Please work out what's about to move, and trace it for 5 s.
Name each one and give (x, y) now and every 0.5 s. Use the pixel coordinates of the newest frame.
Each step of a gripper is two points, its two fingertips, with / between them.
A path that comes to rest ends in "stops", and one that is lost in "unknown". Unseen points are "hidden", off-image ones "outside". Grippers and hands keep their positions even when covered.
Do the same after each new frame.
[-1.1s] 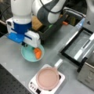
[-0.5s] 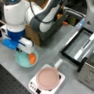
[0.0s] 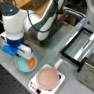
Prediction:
orange toy carrot: (31, 63) (32, 64) (30, 65) (24, 67) stops
gripper: (18, 56)/(19, 56) (19, 57)/(20, 57) (19, 56)/(19, 56) (15, 53)/(23, 58) (14, 53)/(24, 58) (14, 54)/(25, 59) (14, 54)/(25, 60) (14, 54)/(25, 59) (15, 54)/(25, 59) (16, 53)/(26, 58) (16, 52)/(27, 58)

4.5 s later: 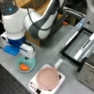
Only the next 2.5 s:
gripper: (16, 53)/(26, 58) (16, 52)/(27, 58) (17, 52)/(27, 57) (20, 49)/(30, 55) (31, 45)/(41, 52) (45, 40)/(55, 47)

